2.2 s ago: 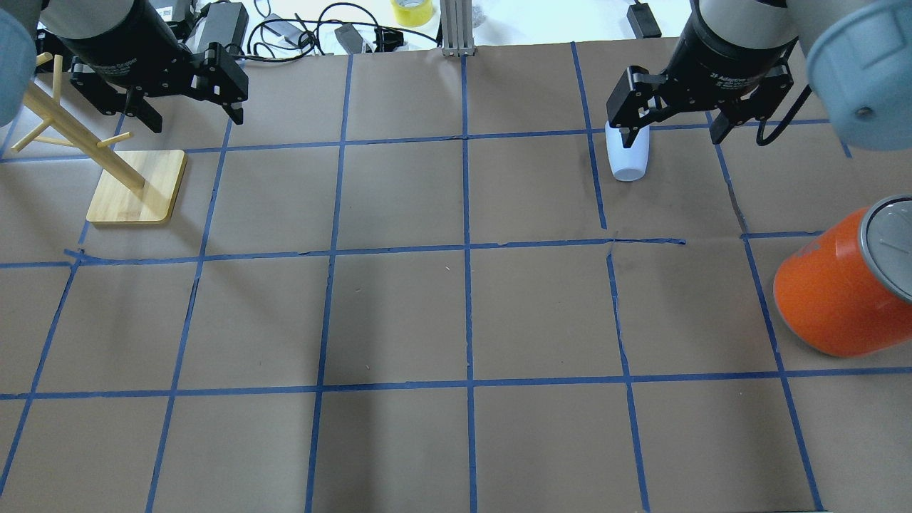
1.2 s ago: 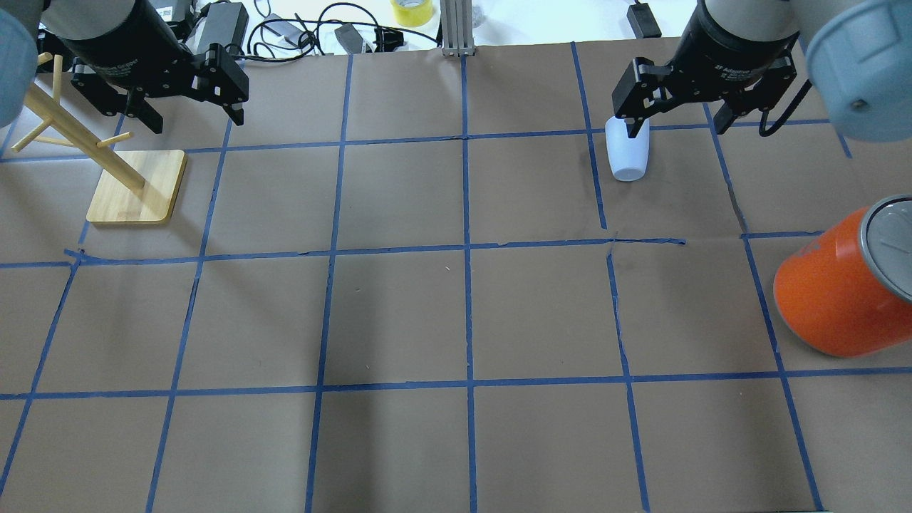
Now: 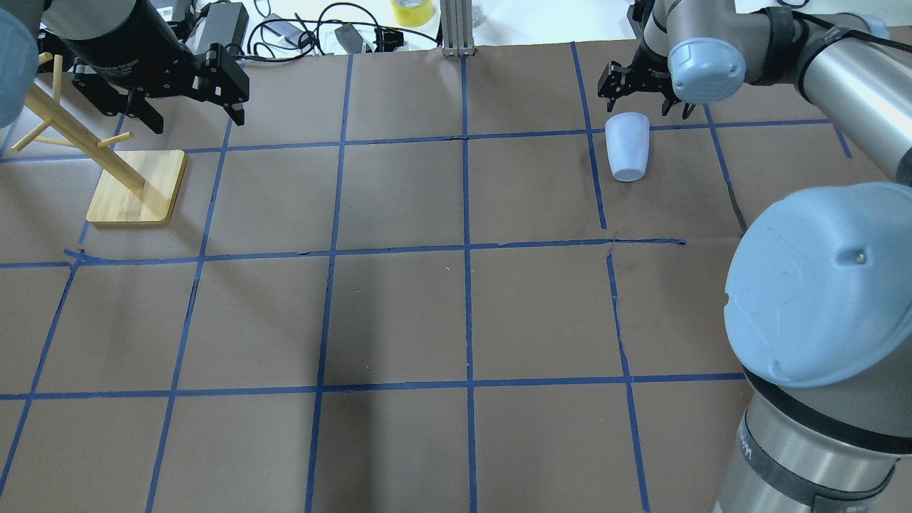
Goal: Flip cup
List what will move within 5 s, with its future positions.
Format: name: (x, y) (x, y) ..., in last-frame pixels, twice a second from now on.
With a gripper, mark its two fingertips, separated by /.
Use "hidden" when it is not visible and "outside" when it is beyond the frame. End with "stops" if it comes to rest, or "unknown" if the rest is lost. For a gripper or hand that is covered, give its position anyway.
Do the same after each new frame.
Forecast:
pale blue cup: (627, 147) (627, 147) (627, 147) (627, 147) (620, 145) (614, 142) (580, 153) (516, 178) (478, 197) (457, 209) hidden
robot's right gripper: (613, 108)/(663, 112) (606, 131)/(653, 136) (602, 140)/(647, 144) (608, 143)/(639, 146) (617, 146)/(634, 147) (618, 142)/(634, 143) (555, 138)/(571, 137) (489, 172)/(504, 166) (456, 197)/(467, 187) (434, 217)/(441, 203) (428, 223)/(429, 208)

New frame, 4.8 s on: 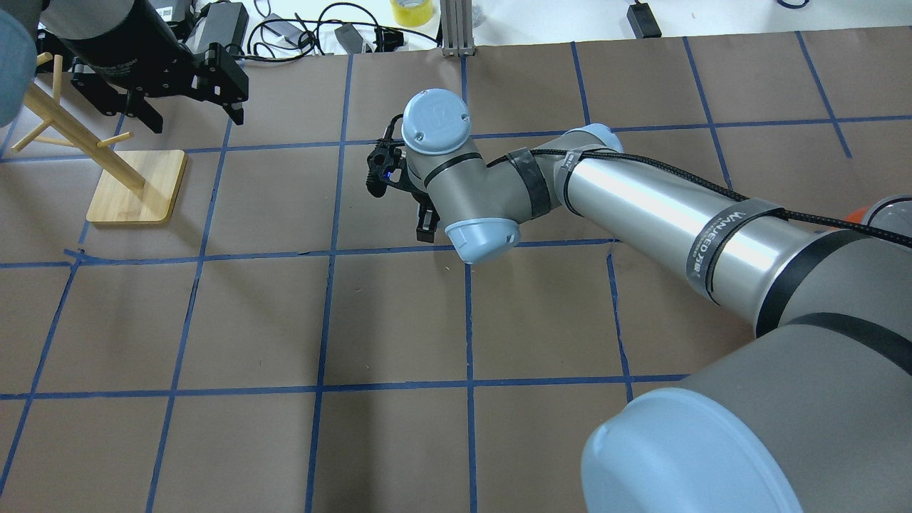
robot's right gripper: (432, 220)/(435, 205) (415, 238)/(414, 222) (415, 241)/(415, 226) (423, 241)/(424, 226) (416, 244)/(417, 229) (414, 247)/(415, 232) (415, 249)/(416, 234) (414, 251)/(416, 233) (414, 260)/(417, 224) stops

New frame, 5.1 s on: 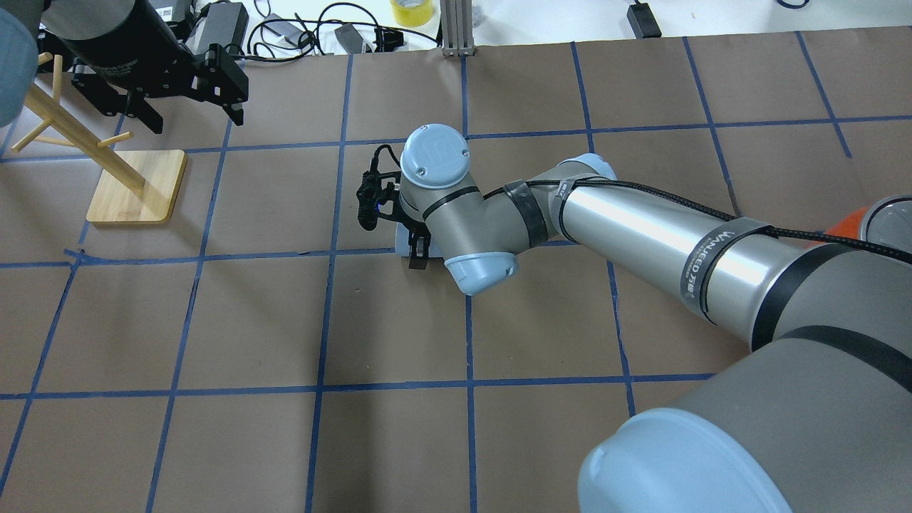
pale blue cup: (429, 234) (429, 234) (429, 234) (429, 234) (429, 234) (429, 234) (429, 234) (426, 233) (419, 233) (410, 225) (374, 176)
robot's left gripper: (164, 127)/(238, 119) (163, 127)/(237, 119) (166, 129)/(240, 123) (202, 159)/(267, 153) (290, 187)/(339, 176) (350, 203)/(388, 187) (374, 211)/(409, 193) (388, 223)/(423, 204) (406, 220)/(421, 212) (409, 203)/(414, 201) (386, 146)/(389, 145)
robot's right gripper: (417, 254)/(420, 216) (440, 232)/(447, 191) (491, 198)/(513, 154) (531, 179)/(573, 140) (552, 182)/(612, 157) (602, 171)/(674, 158) (645, 153)/(727, 144) (649, 159)/(730, 150) stops

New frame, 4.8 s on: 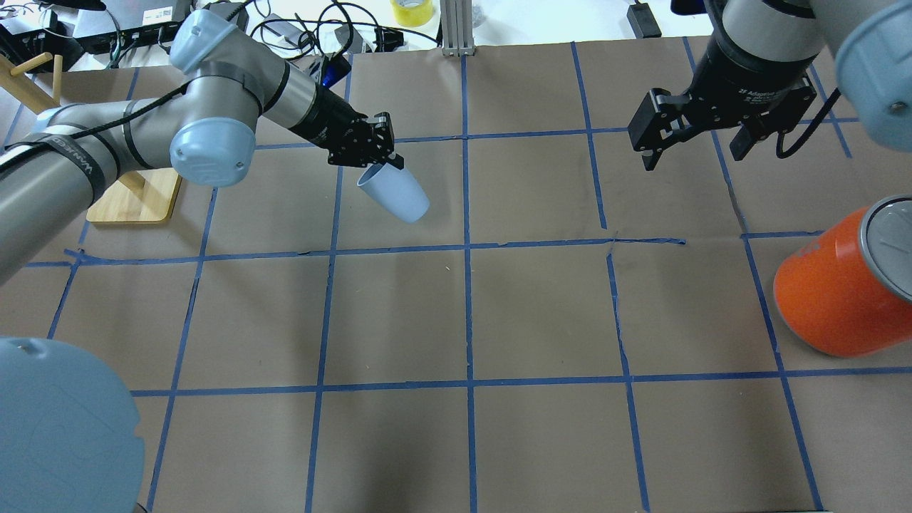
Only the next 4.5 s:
pale blue cup: (393, 190) (332, 147) (299, 147) (271, 152) (255, 157) (260, 161) (264, 164) stops
robot's left gripper: (399, 167)/(401, 165) (345, 120)/(348, 120) (297, 120)/(300, 120) (269, 129)/(272, 130) (271, 143)/(274, 143) (275, 145)/(278, 146) (263, 142)/(288, 146) (237, 127)/(287, 134) (208, 140)/(267, 145) (187, 151)/(254, 152)

